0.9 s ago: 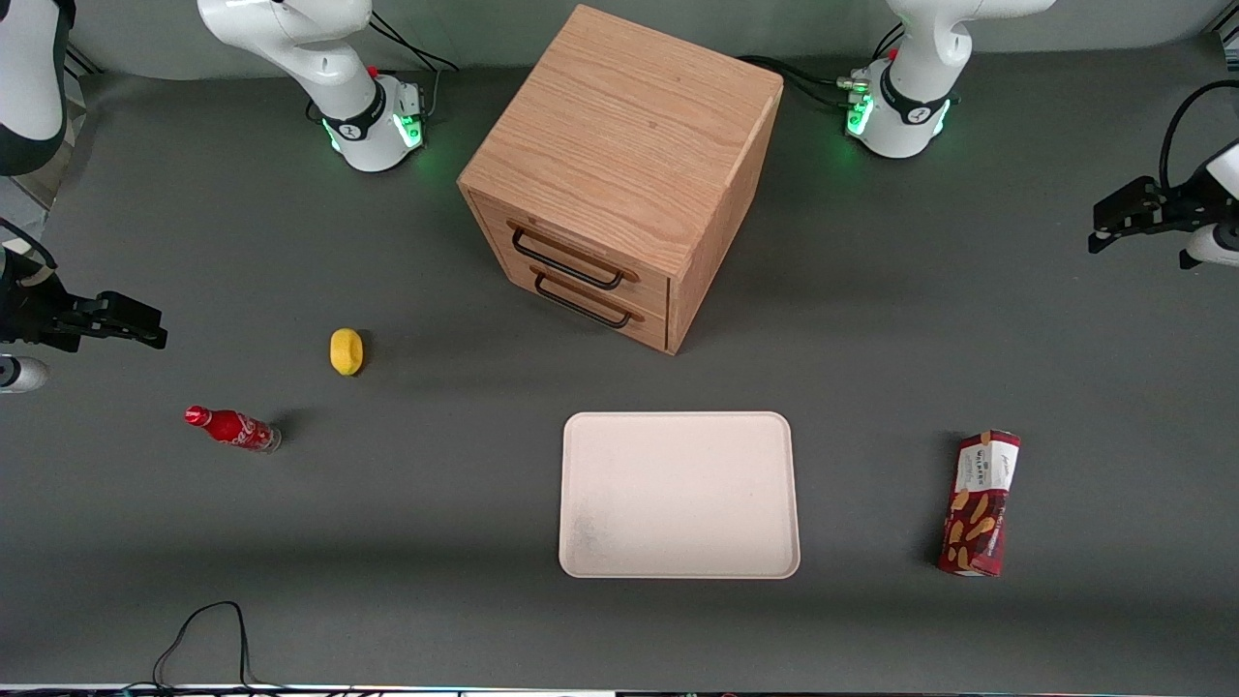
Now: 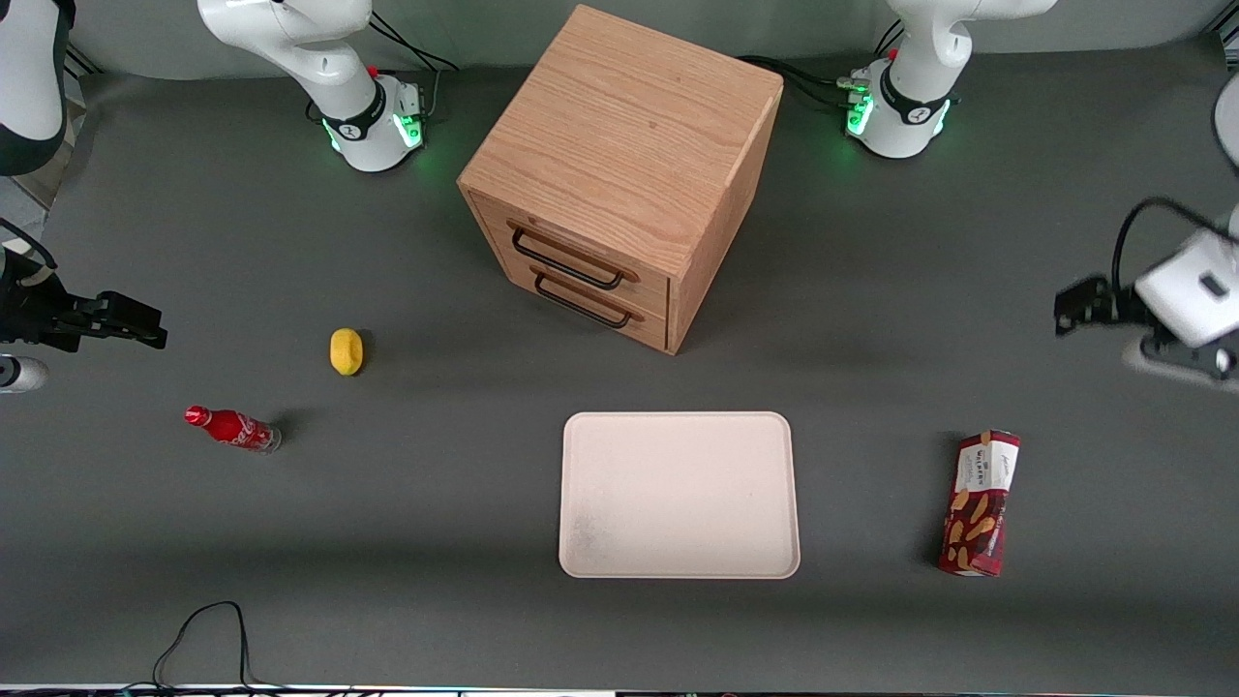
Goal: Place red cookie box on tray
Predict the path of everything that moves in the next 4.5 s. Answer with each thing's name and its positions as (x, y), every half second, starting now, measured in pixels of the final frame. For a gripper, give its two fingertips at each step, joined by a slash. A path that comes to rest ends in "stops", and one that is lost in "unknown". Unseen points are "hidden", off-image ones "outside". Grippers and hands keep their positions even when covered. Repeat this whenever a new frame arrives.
red cookie box: (980, 503) (980, 503) (980, 503) (980, 503) (973, 500) (919, 482) (791, 479) (784, 483) (777, 487) (772, 490)
right gripper: (1059, 329)/(1061, 300) (1012, 416)/(1039, 407) (966, 499)/(1018, 511) (961, 498)/(1008, 508) (955, 495)/(996, 504) (903, 480)/(943, 486) (781, 475)/(820, 481) (866, 458)/(909, 466) (951, 441)/(998, 452) (1011, 430)/(1061, 441)

